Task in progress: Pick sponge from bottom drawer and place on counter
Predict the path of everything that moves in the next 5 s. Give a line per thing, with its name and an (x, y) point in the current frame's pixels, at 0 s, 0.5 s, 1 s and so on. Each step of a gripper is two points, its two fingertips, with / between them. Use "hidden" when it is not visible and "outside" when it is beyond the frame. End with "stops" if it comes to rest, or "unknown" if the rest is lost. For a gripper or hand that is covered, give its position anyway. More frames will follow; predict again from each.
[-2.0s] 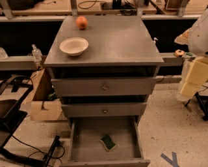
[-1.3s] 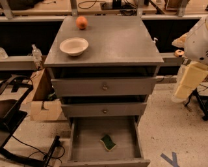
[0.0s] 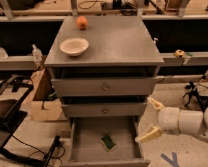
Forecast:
robot gripper: (136, 140)/(148, 98) (133, 129)/(150, 93) (130, 126)/(149, 92) (126, 136)/(144, 106) (125, 142)/(145, 116) (122, 148)/(141, 125) (119, 153)/(136, 129) (115, 152)/(131, 129) (111, 151)/(127, 129) (109, 150)/(123, 130) (107, 152)/(120, 133)

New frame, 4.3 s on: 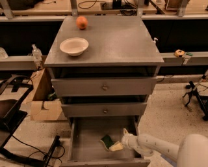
green and yellow sponge: (108, 143) (108, 143) (108, 143) (108, 143) (109, 141) (109, 140) (109, 140) (108, 140) (110, 141) (115, 139) (125, 129)
robot gripper: (110, 149)/(124, 129) (108, 151)/(121, 132) (105, 153)/(118, 135) (105, 152)/(116, 137) (106, 148)/(116, 137) (107, 146)/(115, 137) (107, 146)/(114, 138) (107, 146)/(114, 137) (110, 148)/(116, 137) (116, 147)/(121, 134) (126, 138)/(132, 125)

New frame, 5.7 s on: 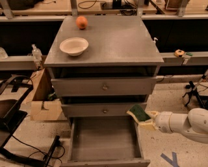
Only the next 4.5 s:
green and yellow sponge: (139, 115) (139, 113) (145, 96) (150, 73) (149, 44) (140, 35) (133, 27) (132, 24) (130, 27) (127, 33)
robot gripper: (139, 125)/(146, 113) (139, 122)/(146, 110) (146, 107)/(152, 93) (152, 83)/(157, 69) (152, 54)/(157, 42) (142, 43)/(148, 32) (135, 35)/(141, 25) (133, 33)/(139, 23) (130, 35)/(137, 26) (128, 37)/(135, 28)

